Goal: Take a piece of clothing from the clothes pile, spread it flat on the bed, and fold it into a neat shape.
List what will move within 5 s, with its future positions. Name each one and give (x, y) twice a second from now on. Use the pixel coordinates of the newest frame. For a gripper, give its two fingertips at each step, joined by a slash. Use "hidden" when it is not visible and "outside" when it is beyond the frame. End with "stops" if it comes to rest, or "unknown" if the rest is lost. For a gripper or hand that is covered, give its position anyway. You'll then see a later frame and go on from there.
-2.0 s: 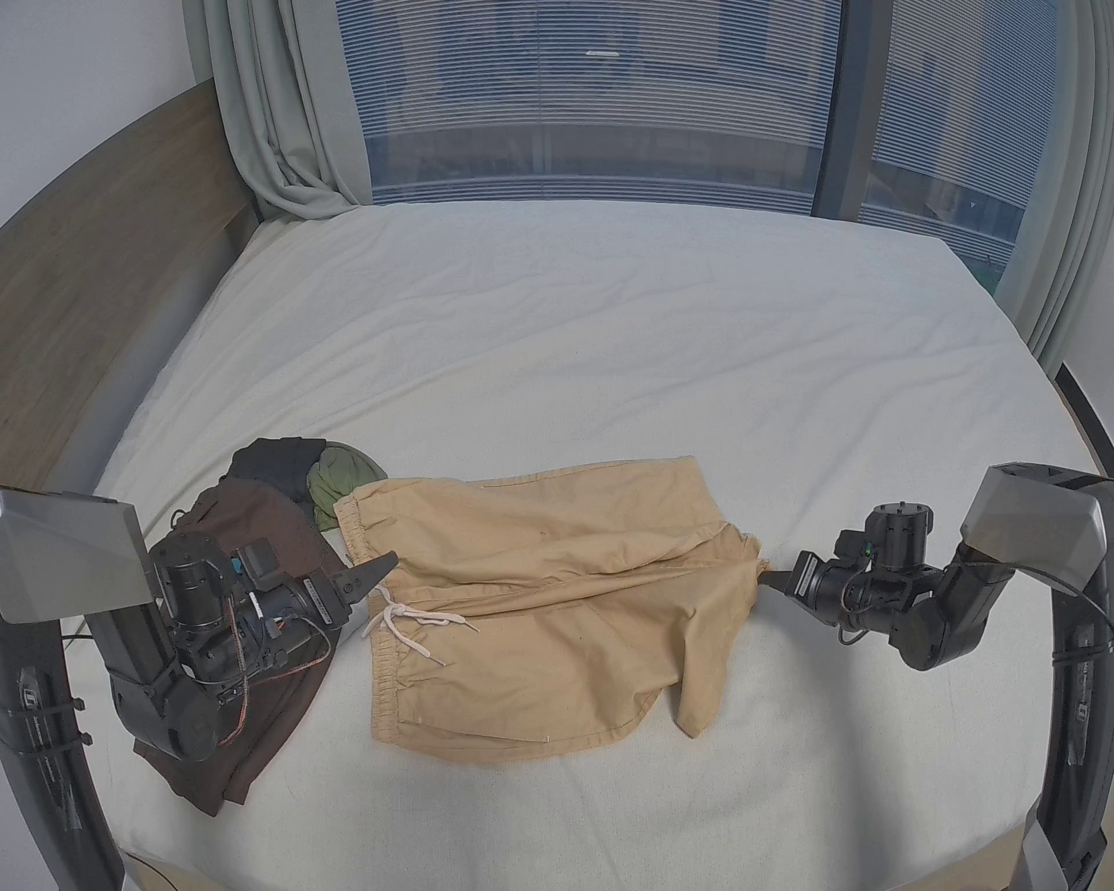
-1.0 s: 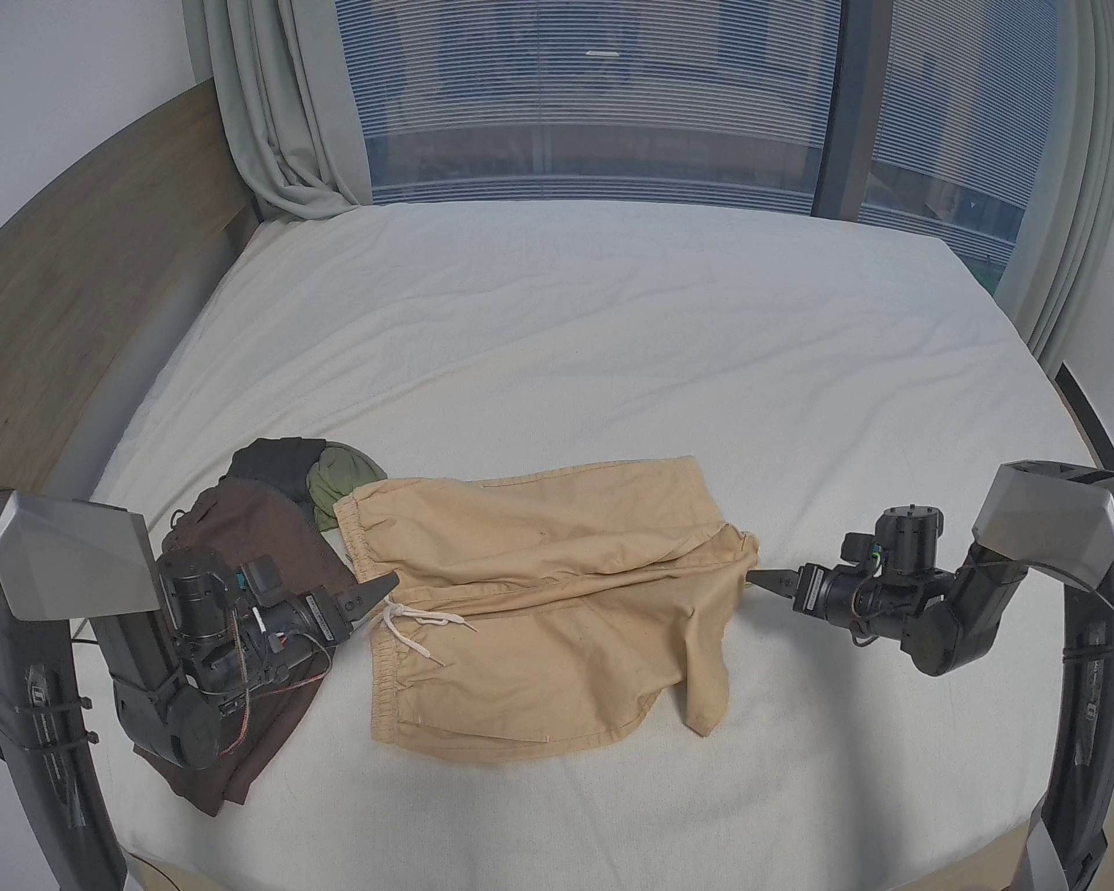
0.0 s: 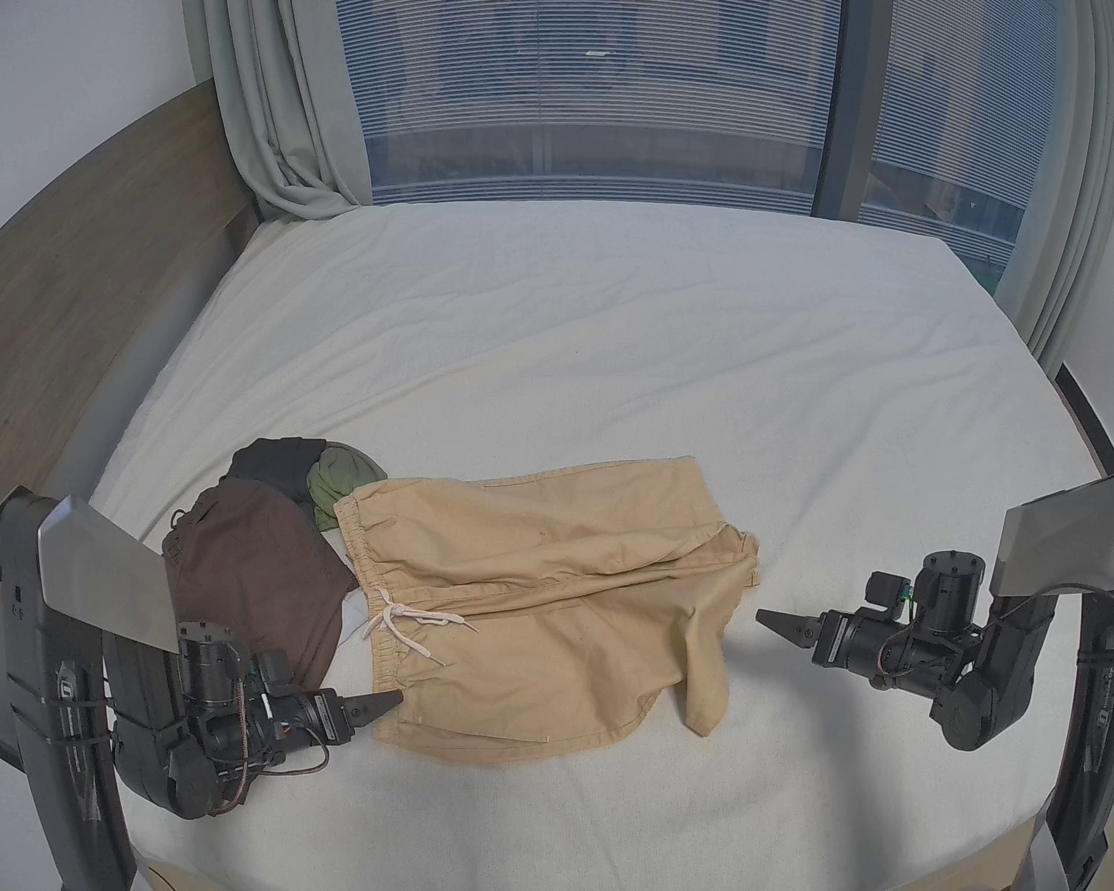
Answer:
tan drawstring shorts: (550, 607) (550, 607) (550, 607) (550, 607) (548, 606) (548, 606) (548, 606) (554, 602) (559, 627) (559, 636) (559, 638)
robot's left gripper: (344, 700)/(400, 696) (366, 726)/(423, 724) (385, 725)/(415, 724) (387, 714)/(391, 713) (379, 702)/(382, 701) (381, 702)/(384, 702) (381, 701)/(384, 701) (373, 673)/(377, 672) (345, 701)/(348, 701) (332, 720)/(335, 720) (315, 727)/(357, 722)
robot's right gripper: (762, 610)/(808, 616) (760, 610)/(807, 616) (759, 613)/(806, 618) (728, 680)/(775, 678) (688, 732)/(738, 722) (666, 736)/(716, 722) (691, 725)/(694, 724) (737, 733)/(740, 732) (778, 760)/(781, 759) (777, 787)/(780, 786) (753, 787)/(798, 773)

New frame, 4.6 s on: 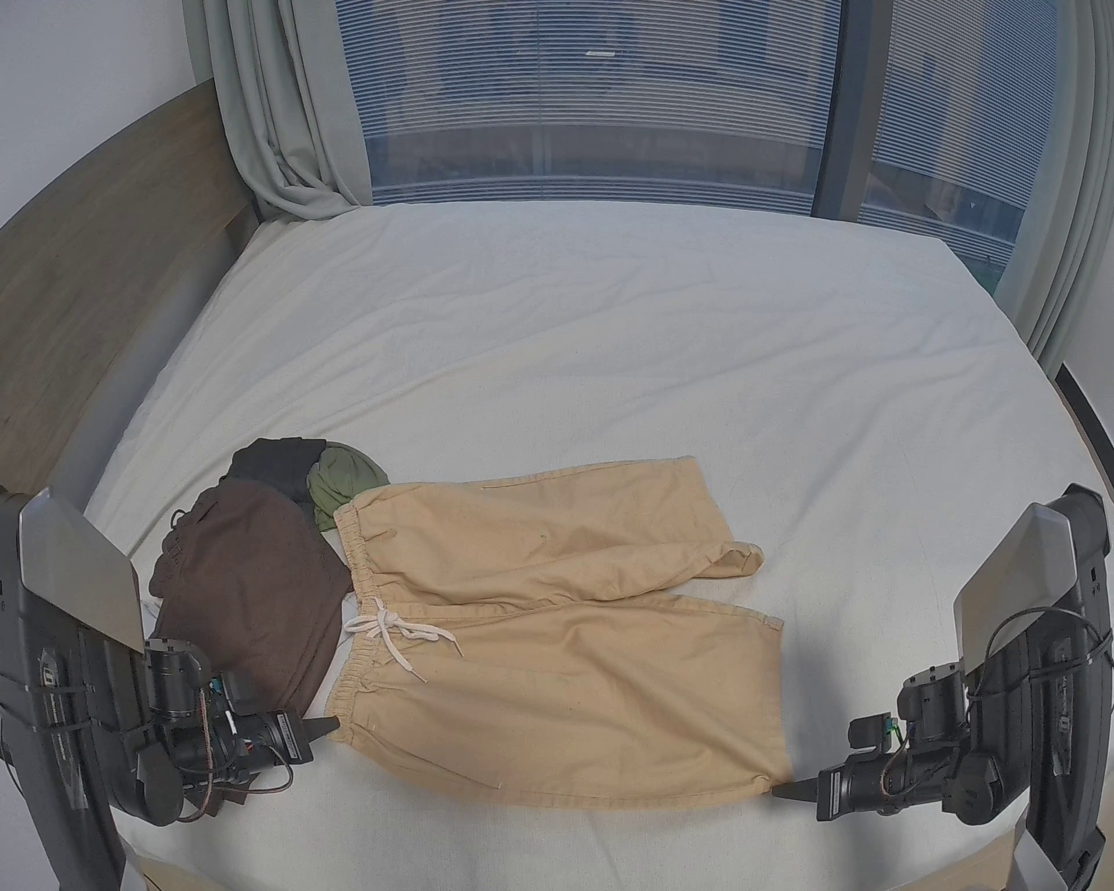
tan drawstring shorts: (559, 637) (559, 639) (559, 640) (559, 640) (559, 640) (559, 640) (560, 640) (560, 646) (559, 653) (559, 647) (557, 614)
robot's left gripper: (332, 721)/(335, 720) (313, 730)/(364, 724) (332, 736)/(385, 732) (344, 735)/(375, 732) (355, 732)/(359, 732) (355, 731)/(358, 731) (356, 731)/(360, 731) (350, 739)/(353, 739) (334, 758)/(337, 758) (331, 731)/(334, 731) (341, 669)/(343, 668)
robot's right gripper: (776, 787)/(779, 786) (752, 786)/(800, 772) (751, 783)/(799, 769) (751, 781)/(799, 766) (749, 781)/(797, 767) (742, 791)/(789, 775) (766, 790)/(768, 789) (773, 797)/(775, 796) (770, 799)/(772, 798) (769, 771)/(771, 770) (767, 672)/(769, 671)

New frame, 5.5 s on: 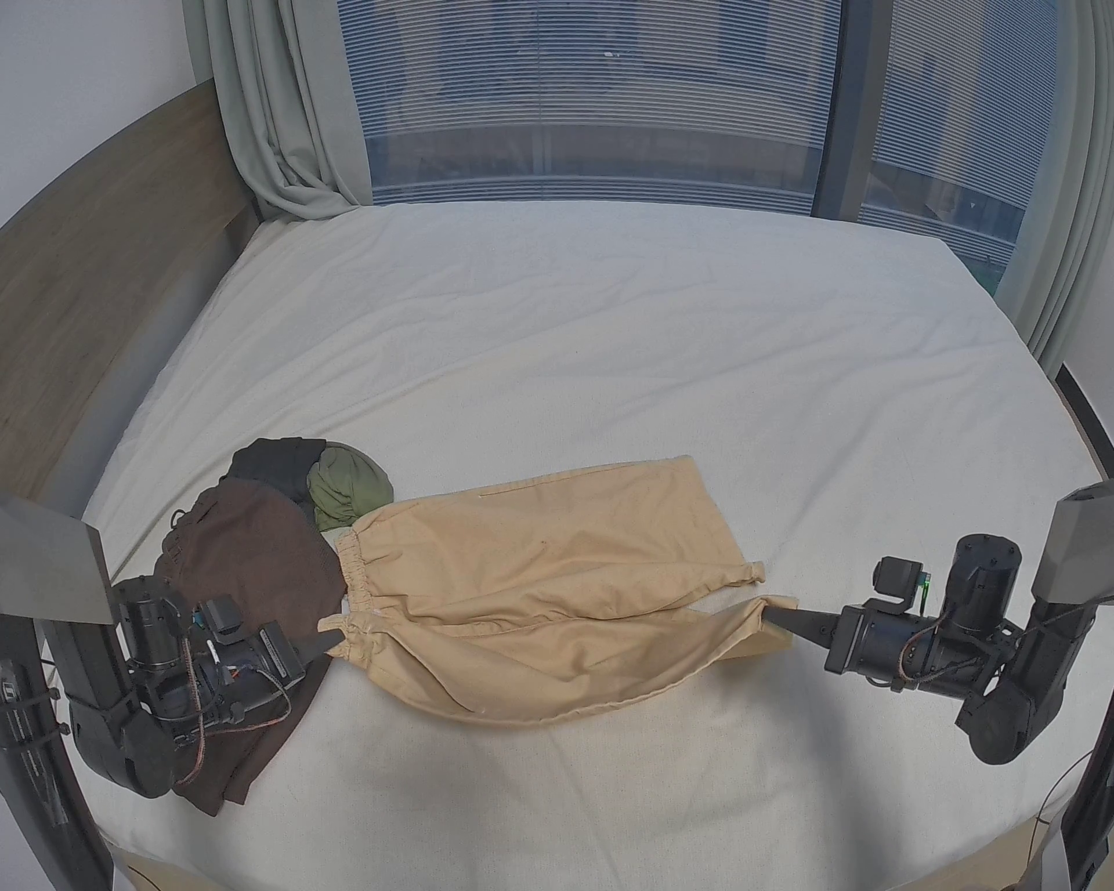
tan drawstring shorts: (554, 590) (555, 573) (557, 555) (567, 545) (563, 545) (562, 541) (556, 541) (547, 541) stops
robot's left gripper: (336, 635)/(339, 633) (327, 605)/(329, 603) (317, 579)/(319, 576) (311, 565)/(314, 562) (314, 547)/(315, 543) (326, 532)/(328, 528) (336, 537)/(338, 533) (314, 550)/(342, 505) (316, 543)/(347, 495) (344, 562)/(387, 526) (348, 574)/(397, 545)
robot's right gripper: (767, 606)/(769, 606) (766, 548)/(767, 548) (767, 478)/(769, 479) (770, 436)/(772, 437) (749, 434)/(751, 435) (729, 422)/(731, 423) (716, 432)/(718, 434) (693, 412)/(735, 436) (700, 465)/(745, 489) (707, 543)/(753, 562) (689, 583)/(736, 599)

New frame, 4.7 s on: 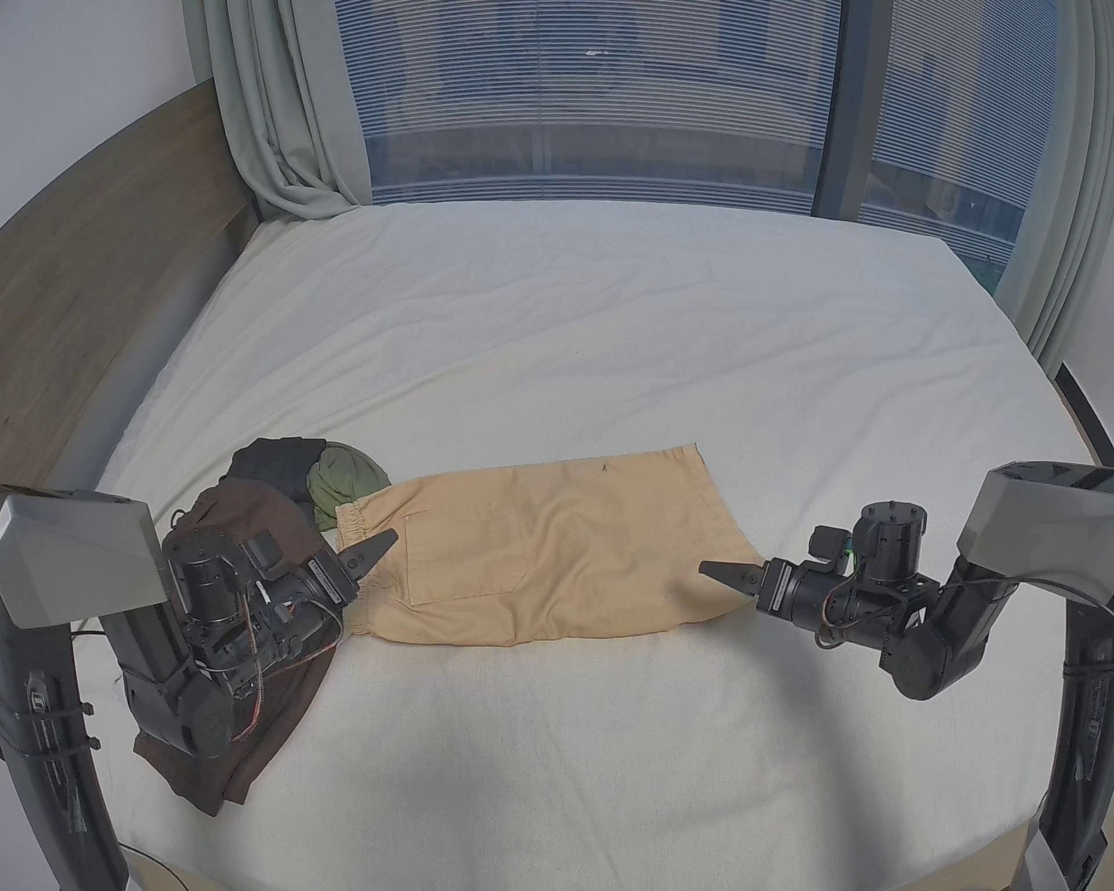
tan drawstring shorts: (547, 550) (547, 550) (547, 550) (548, 551) (554, 559) (565, 573) (586, 596) (607, 618) stops
robot's left gripper: (346, 567)/(393, 535) (348, 576)/(398, 548) (347, 577)/(396, 549) (347, 580)/(397, 552) (341, 587)/(396, 568) (338, 601)/(395, 584) (345, 609)/(401, 593) (364, 621)/(417, 616) (373, 635)/(425, 633) (379, 649)/(432, 647) (392, 657)/(444, 655)
robot's right gripper: (704, 565)/(750, 582) (674, 585)/(722, 600) (635, 590)/(686, 605) (615, 581)/(666, 599) (645, 602)/(648, 604) (680, 628)/(683, 629) (729, 669)/(732, 669) (713, 676)/(755, 680) (695, 724)/(754, 718) (661, 730)/(716, 716) (672, 681)/(721, 675)

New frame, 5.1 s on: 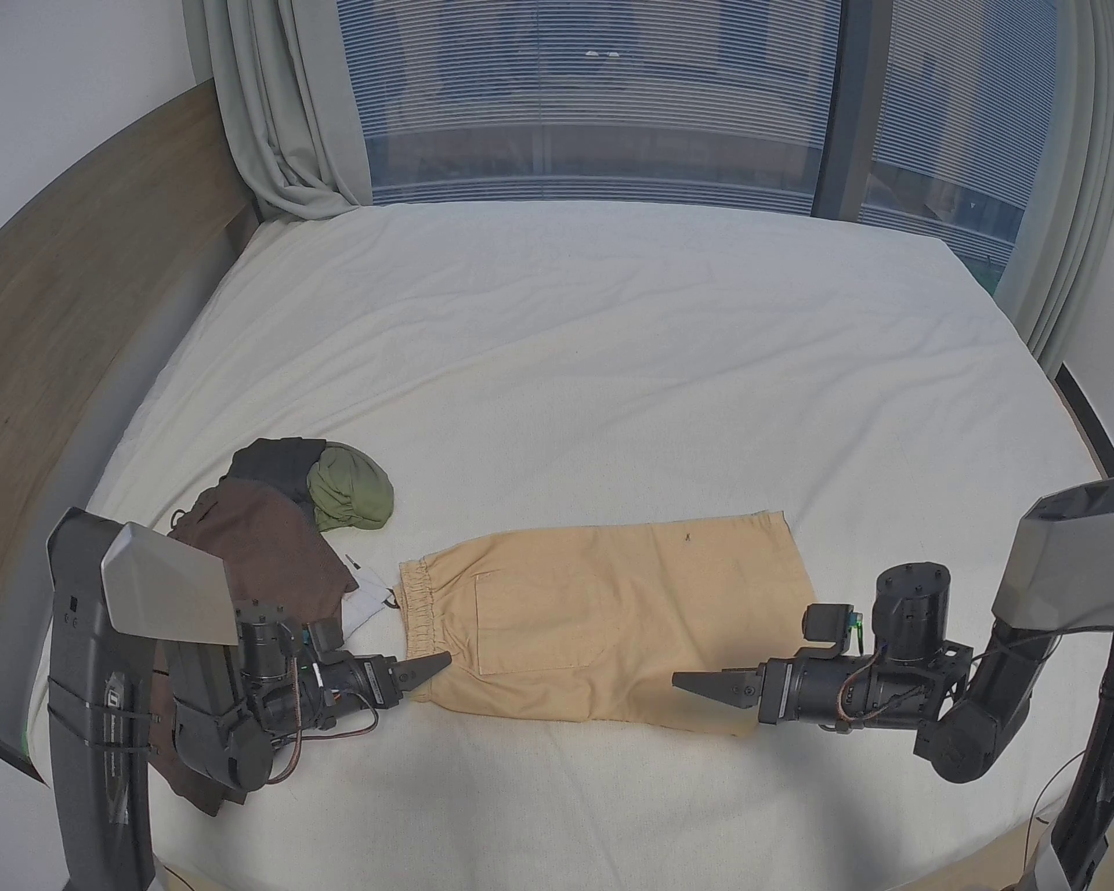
tan drawstring shorts: (611, 623) (611, 623) (611, 623) (609, 625) (595, 627) (560, 637) (547, 643) (566, 641) (587, 639) (608, 638) (628, 633)
robot's left gripper: (396, 657)/(448, 655) (413, 650)/(464, 648) (430, 649)/(473, 644) (446, 650)/(453, 649) (421, 637)/(428, 636) (375, 633)/(381, 631) (350, 628)/(356, 627) (408, 603)/(415, 603) (478, 586)/(486, 586) (529, 584)/(536, 585) (592, 580)/(600, 581)
robot's right gripper: (678, 672)/(726, 667) (695, 647)/(740, 644) (697, 644)/(741, 641) (703, 637)/(747, 636) (706, 635)/(750, 634) (703, 639)/(747, 638) (693, 651)/(738, 648) (694, 652)/(739, 649) (697, 647)/(741, 644) (705, 635)/(749, 635) (742, 595)/(783, 603)

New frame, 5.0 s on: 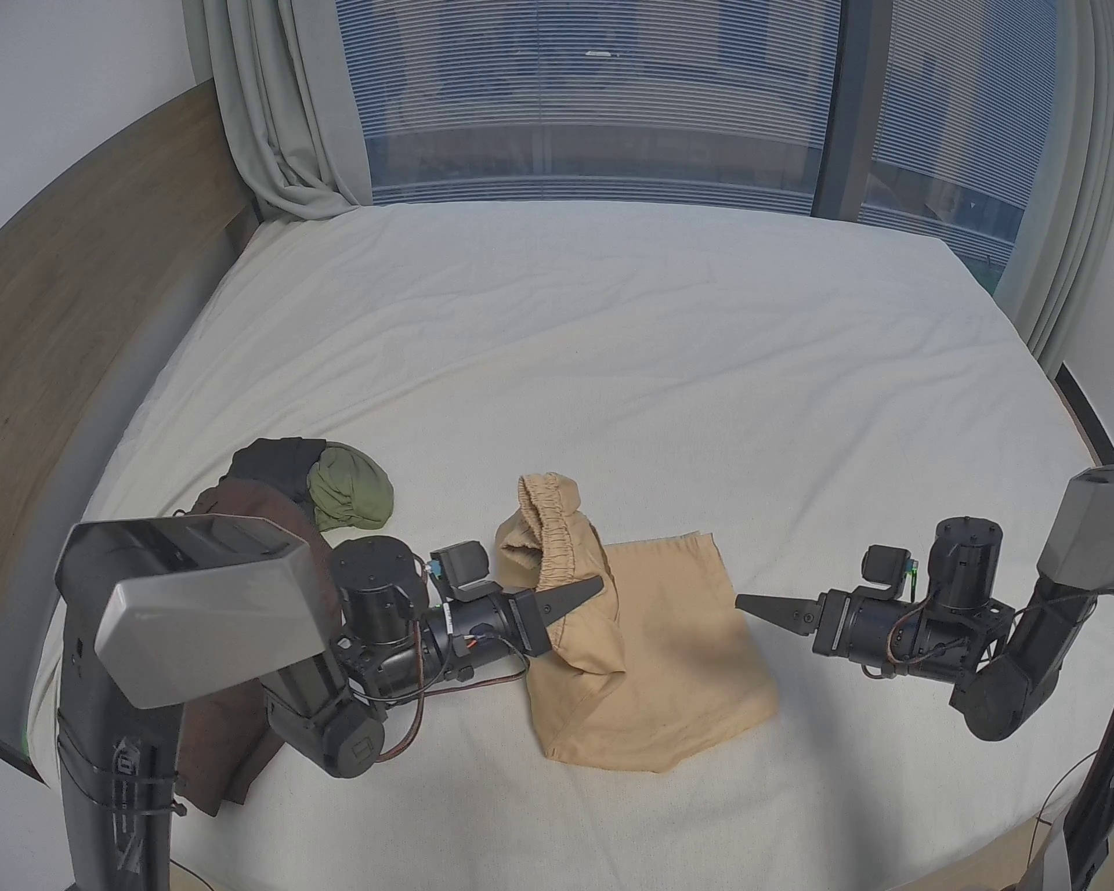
tan drawstring shorts: (628, 633) (639, 640) (647, 646) stops
robot's left gripper: (592, 580)/(600, 581) (651, 605)/(659, 605) (669, 611)/(676, 612) (640, 601)/(692, 603) (601, 584)/(657, 582) (471, 571)/(523, 580) (347, 558)/(391, 571) (307, 565)/(351, 584) (310, 584)/(354, 602) (312, 591)/(358, 614) (312, 593)/(358, 615)
robot's right gripper: (742, 595)/(783, 603) (753, 582)/(793, 592) (755, 579)/(795, 590) (753, 585)/(793, 596) (748, 593)/(789, 603) (744, 597)/(785, 606) (735, 610)/(777, 617) (739, 656)/(786, 650) (744, 678)/(791, 674) (740, 684)/(786, 681) (712, 677)/(757, 683)

